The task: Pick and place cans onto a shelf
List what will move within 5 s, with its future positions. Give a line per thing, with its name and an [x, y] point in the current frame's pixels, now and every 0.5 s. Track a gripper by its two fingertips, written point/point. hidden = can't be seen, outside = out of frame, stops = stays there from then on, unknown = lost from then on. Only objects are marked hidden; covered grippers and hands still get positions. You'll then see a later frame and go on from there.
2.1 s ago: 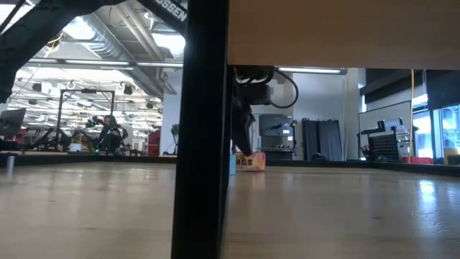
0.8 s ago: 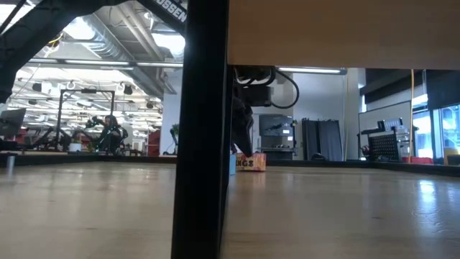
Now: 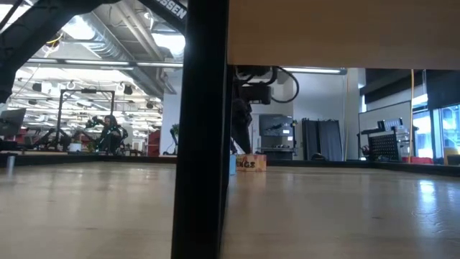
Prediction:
orange printed can: [250, 163] [250, 163] [250, 163] [250, 163] [250, 163] [250, 163] [249, 163] [243, 163] [238, 163] stops
robot's left gripper: [246, 152]/[246, 153] [237, 111]/[236, 110] [213, 12]/[213, 9] outside outside stops
robot's right gripper: outside outside outside [259, 51]/[259, 52] [247, 97]/[247, 99] [253, 126]/[255, 127] [251, 146]/[254, 146] [255, 151]/[259, 151] [267, 163]/[270, 163] [231, 134]/[234, 136] [236, 147]/[239, 148]

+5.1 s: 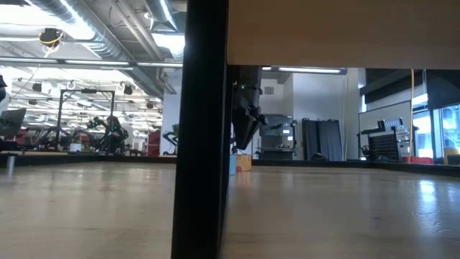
robot's right gripper: [236, 147]/[239, 148] [236, 148]/[240, 149] [234, 156]/[237, 157] [234, 158]/[234, 158] [234, 112]/[234, 112] [261, 39]/[261, 39] outside outside outside outside outside

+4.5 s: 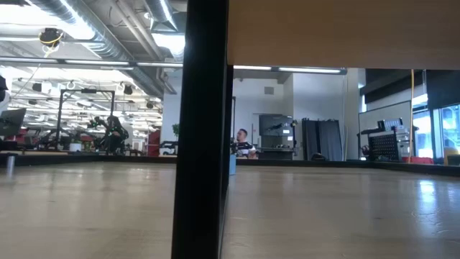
robot's left gripper: outside outside outside outside outside outside outside [184, 2]/outside [186, 74]/[181, 73] [188, 112]/[181, 114] [197, 155]/[190, 158]

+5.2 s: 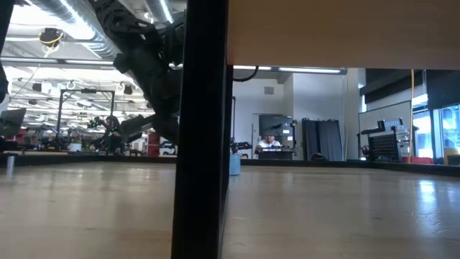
light blue can with red logo: [224, 165] [224, 165] [225, 165] [226, 165] hidden hidden hidden [329, 76] [328, 153] [327, 165] [327, 165]
robot's left gripper: [200, 153]/[193, 157] [202, 148]/[195, 152] [202, 147]/[195, 151] [204, 164]/[197, 167] [206, 164]/[205, 164] [228, 106]/[228, 106] [274, 31]/[274, 31] [321, 66]/[321, 66] [321, 148]/[321, 148] [323, 147]/[323, 148] [307, 95]/[307, 96]

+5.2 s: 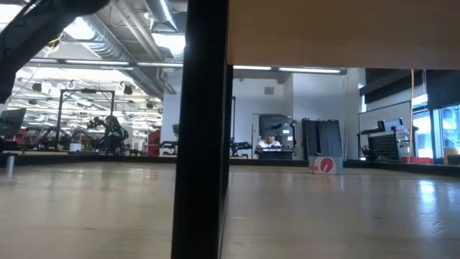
light blue can with red logo: [326, 165] [326, 165] [326, 165] [326, 165] [326, 165] [326, 165] [326, 165] [324, 165] [328, 112] [343, 62] hidden
robot's left gripper: [296, 56]/[295, 56] [262, 12]/[261, 10] [253, 10]/[253, 8] [252, 11]/[252, 9] [252, 11]/[252, 9] [252, 11]/[252, 9] [252, 11]/[252, 10] [251, 12]/[251, 11] [242, 20]/[241, 19] [231, 15]/[230, 14] [227, 15]/[226, 15]
robot's right gripper: outside [370, 33]/[373, 34] [355, 87]/[358, 89] [336, 121]/[340, 122] [328, 148]/[333, 149] [319, 154]/[324, 154] [324, 164]/[328, 164] [326, 163]/[326, 163] [325, 109]/[325, 109] [343, 61]/[343, 61] outside

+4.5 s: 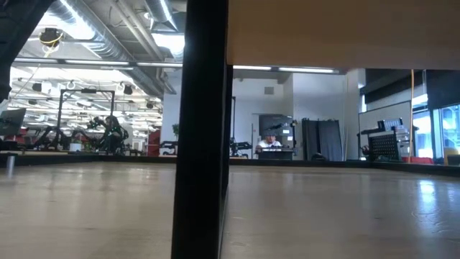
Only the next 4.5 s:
robot's right gripper: [343, 61]/[343, 61] outside outside outside outside outside outside outside outside outside

